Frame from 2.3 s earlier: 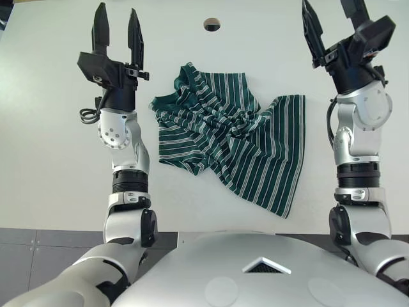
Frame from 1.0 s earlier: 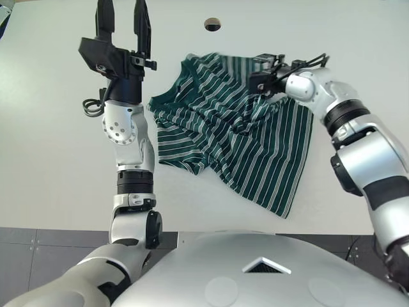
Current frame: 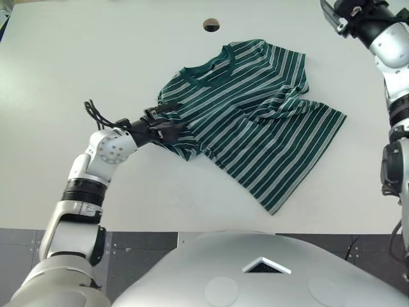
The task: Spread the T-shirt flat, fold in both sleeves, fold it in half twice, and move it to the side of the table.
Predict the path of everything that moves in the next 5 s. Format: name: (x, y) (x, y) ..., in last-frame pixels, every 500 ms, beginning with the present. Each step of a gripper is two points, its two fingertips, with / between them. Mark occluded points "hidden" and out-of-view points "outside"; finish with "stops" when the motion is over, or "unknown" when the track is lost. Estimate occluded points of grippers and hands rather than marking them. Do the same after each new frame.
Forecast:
green striped T-shirt: (249, 116) (198, 102) (198, 102) (206, 128) (210, 138) stops
left gripper: (182, 104)/(189, 123) (142, 68)/(145, 86) (150, 17)/(162, 23) (181, 6)/(187, 24) (155, 2)/(176, 16) (110, 99)/(127, 103) (115, 121)/(123, 120) (121, 118)/(127, 117) (125, 116)/(128, 114) (123, 109)/(126, 107) (119, 94)/(121, 92)
right gripper: (319, 0)/(339, 0) (251, 82)/(265, 51) (239, 117)/(243, 93) (237, 175)/(233, 157) (243, 177)/(238, 152) (245, 154)/(244, 124) (244, 151)/(245, 120) (244, 149)/(245, 120) (244, 147)/(245, 119) (244, 143)/(247, 114) (243, 145)/(245, 118)

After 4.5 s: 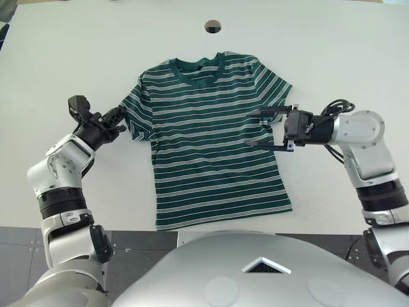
left gripper: (123, 109)/(126, 107) (119, 94)/(121, 92) (146, 88)/(149, 87) (161, 86)/(167, 86) (166, 77)/(176, 77) (156, 69)/(167, 67) (151, 63)/(163, 59) (152, 59)/(165, 54) (153, 54)/(166, 50) (152, 48)/(165, 47) (152, 43)/(165, 44)
right gripper: (244, 143)/(247, 114) (243, 145)/(245, 118) (248, 134)/(253, 108) (285, 74)/(302, 56) (286, 83)/(300, 74) (282, 91)/(290, 85) (280, 93)/(284, 90) (269, 86)/(273, 82) (258, 86)/(265, 78) (247, 89)/(259, 77) (236, 92)/(253, 75)

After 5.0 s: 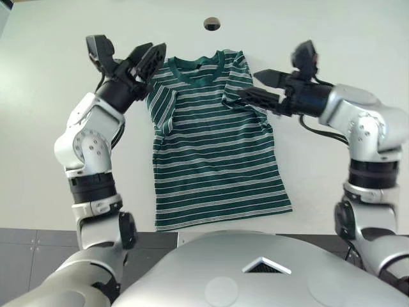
green striped T-shirt: (213, 143) (213, 143) (213, 143) (213, 143) (213, 143) (215, 145) (222, 153) (218, 133) (215, 116) stops
left gripper: (152, 43)/(165, 44) (161, 104)/(168, 110) (170, 166)/(171, 176) (175, 203)/(173, 217) (177, 207)/(175, 215) (180, 211)/(180, 215) (197, 219)/(195, 223) (173, 147)/(173, 152) (148, 82)/(150, 87) (121, 77)/(132, 84) (197, 107)/(201, 127)
right gripper: (236, 92)/(253, 75) (257, 133)/(265, 112) (277, 174)/(276, 150) (283, 203)/(277, 180) (273, 207)/(271, 197) (275, 211)/(274, 207) (282, 208)/(281, 203) (274, 124)/(275, 118) (259, 68)/(261, 62) (253, 60)/(261, 46) (248, 78)/(252, 58)

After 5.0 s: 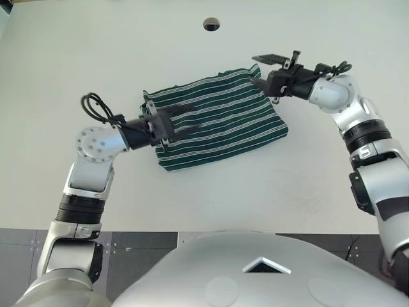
green striped T-shirt: (213, 118) (215, 104) (219, 122) (219, 123) (219, 123) (219, 123) (221, 132) (226, 153) (229, 167) (224, 151) (218, 136)
left gripper: (197, 107)/(201, 127) (184, 101)/(184, 116) (190, 89)/(183, 95) (174, 130)/(171, 144) (174, 149)/(174, 168) (191, 144)/(190, 160) (195, 158)/(191, 166) (195, 180)/(192, 188) (194, 189)/(191, 197) (185, 148)/(186, 159) (176, 107)/(181, 121)
right gripper: (248, 78)/(252, 58) (248, 124)/(243, 107) (221, 166)/(215, 151) (264, 165)/(261, 143) (276, 157)/(272, 134) (254, 148)/(247, 134) (255, 158)/(250, 152) (267, 177)/(261, 170) (275, 187)/(269, 178) (265, 157)/(262, 142) (254, 127)/(256, 106)

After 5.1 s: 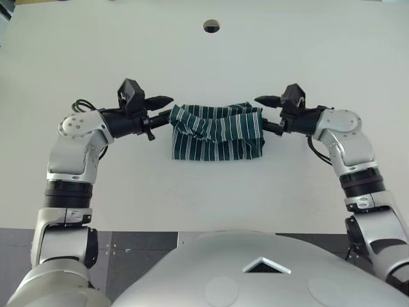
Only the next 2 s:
green striped T-shirt: (217, 132) (218, 122) (221, 116) (253, 100) (349, 123)
left gripper: (174, 99)/(180, 114) (151, 100)/(158, 102) (137, 82)/(145, 82) (143, 58)/(155, 57) (167, 17)/(181, 16)
right gripper: (252, 121)/(254, 99) (258, 92)/(272, 83) (247, 71)/(262, 50) (221, 108)/(219, 89) outside

